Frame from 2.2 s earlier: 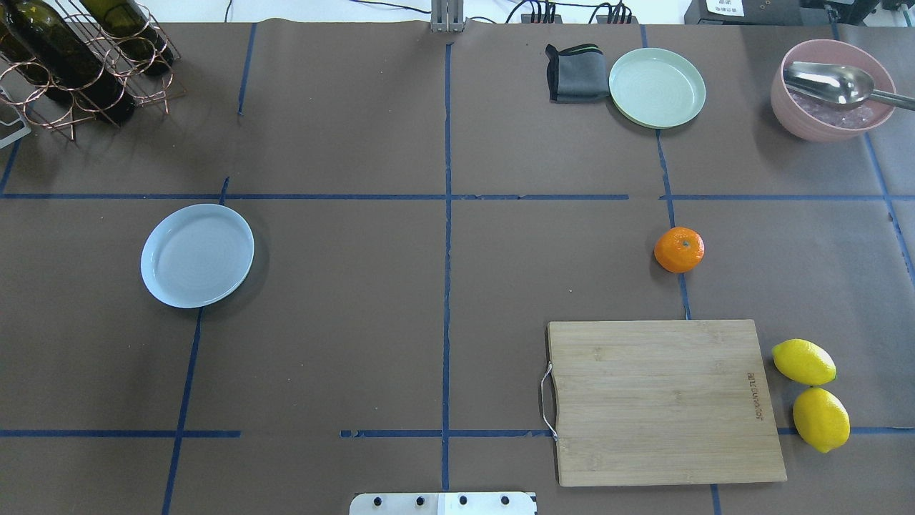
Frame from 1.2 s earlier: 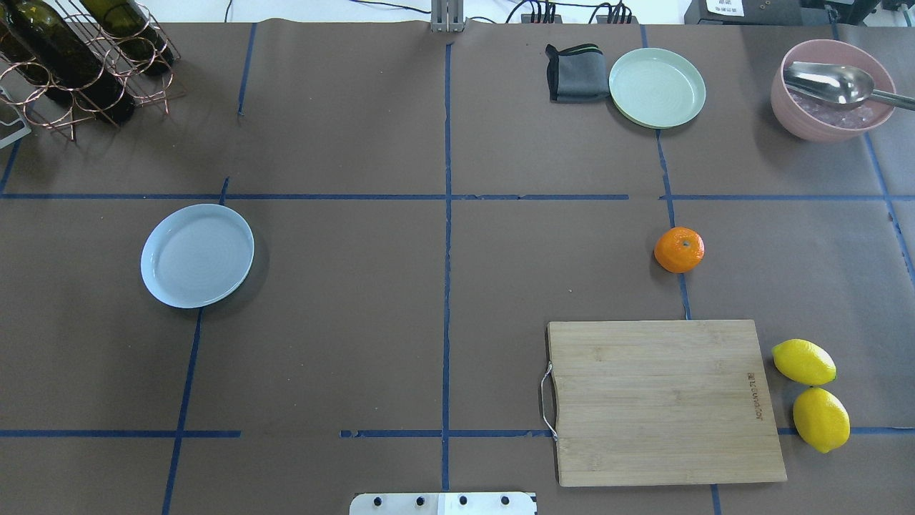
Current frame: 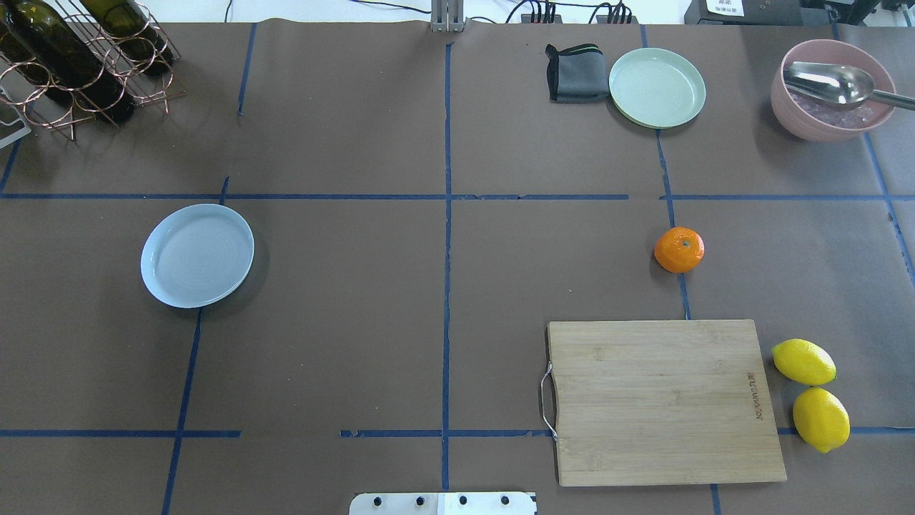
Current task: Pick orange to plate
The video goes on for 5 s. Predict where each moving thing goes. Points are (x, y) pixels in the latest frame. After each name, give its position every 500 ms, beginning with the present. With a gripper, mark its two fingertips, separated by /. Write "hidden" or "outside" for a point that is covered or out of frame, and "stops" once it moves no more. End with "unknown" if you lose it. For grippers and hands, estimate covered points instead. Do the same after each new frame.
light blue plate: (197, 255) (197, 255) (197, 255) (197, 255) (197, 255) (197, 255) (197, 255) (201, 256) (229, 220) (295, 222) (369, 240)
robot's left gripper: outside outside/(17, 175) (60, 223)/(110, 218) (118, 245)/(164, 239) (127, 251)/(166, 246) (131, 256)/(167, 252) (141, 259)/(161, 256) (152, 257)/(153, 256) (161, 232)/(162, 231) (263, 195)/(264, 195) (369, 246)/(370, 245)
robot's right gripper: outside outside outside outside outside outside outside outside outside (846, 144)/(900, 148) (775, 149)/(831, 155)

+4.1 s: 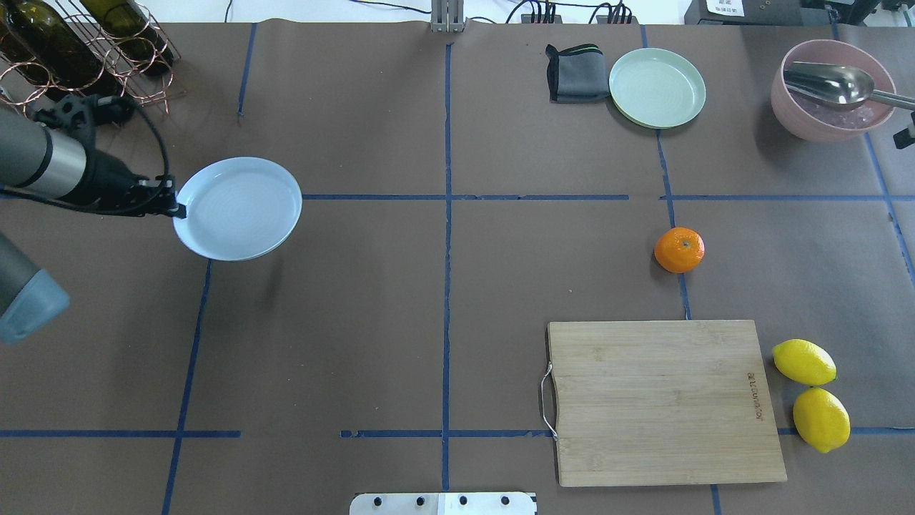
light blue plate: (237, 209) (311, 226) (384, 243) (452, 259) stops
orange: (679, 250) (679, 250) (679, 250) (679, 250) (679, 250) (679, 250) (679, 250) (675, 246) (672, 242) (652, 236) (569, 221)
robot's left gripper: (172, 219)/(173, 219) (291, 205)/(292, 204) (382, 254)/(383, 253) (390, 271)/(400, 266) (345, 237)/(387, 217) (300, 210)/(349, 190) (284, 208)/(334, 188) (280, 209)/(330, 189) (269, 200)/(319, 182) (228, 172)/(282, 162) (129, 132)/(188, 139)
robot's right gripper: (904, 143)/outside (831, 144)/(886, 148) (762, 153)/(817, 159) (725, 169)/(779, 176) (690, 203)/(744, 205) (665, 239)/(718, 236) (659, 251)/(710, 247) (659, 254)/(710, 249) (655, 248)/(696, 244) (618, 220)/(659, 217) (544, 206)/(585, 208)

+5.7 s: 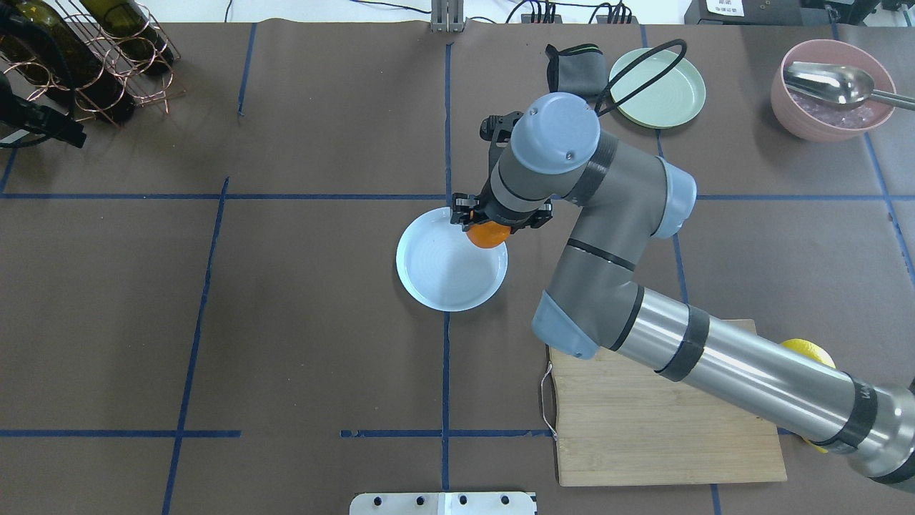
orange: (488, 226) (452, 247) (443, 250) stops
robot's left gripper: outside/(51, 138) outside outside outside outside outside outside stops
robot's right gripper: (456, 233)/(497, 235) (430, 249)/(471, 250) (417, 242)/(469, 242) (468, 200)/(525, 198) (634, 158)/(693, 150) (795, 151)/(850, 139) outside outside outside outside outside

